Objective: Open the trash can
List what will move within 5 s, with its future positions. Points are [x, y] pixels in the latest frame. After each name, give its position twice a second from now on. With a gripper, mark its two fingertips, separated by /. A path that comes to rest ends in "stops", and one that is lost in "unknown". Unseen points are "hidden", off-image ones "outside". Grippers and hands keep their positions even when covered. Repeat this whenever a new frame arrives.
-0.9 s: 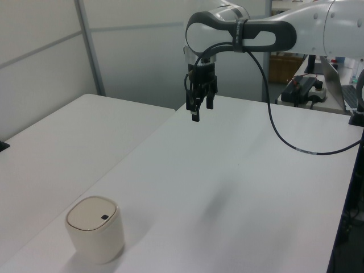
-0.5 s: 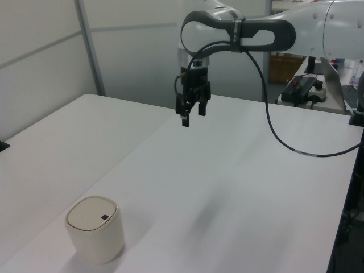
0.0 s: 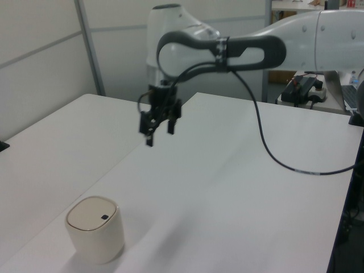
cream trash can lid: [92, 213] [92, 213] [92, 213] [92, 213] [92, 213] [92, 213] [80, 197] [75, 195] stops
gripper: [171, 134]/[152, 145] [136, 160]/[117, 169] [112, 176]/[107, 179] [92, 199]/[92, 199] [94, 212]/[94, 212] [97, 216]/[97, 216] [111, 187]/[111, 187] [165, 142]/[162, 144] [196, 119]/[188, 129] [199, 114]/[188, 128] [202, 108]/[191, 123]

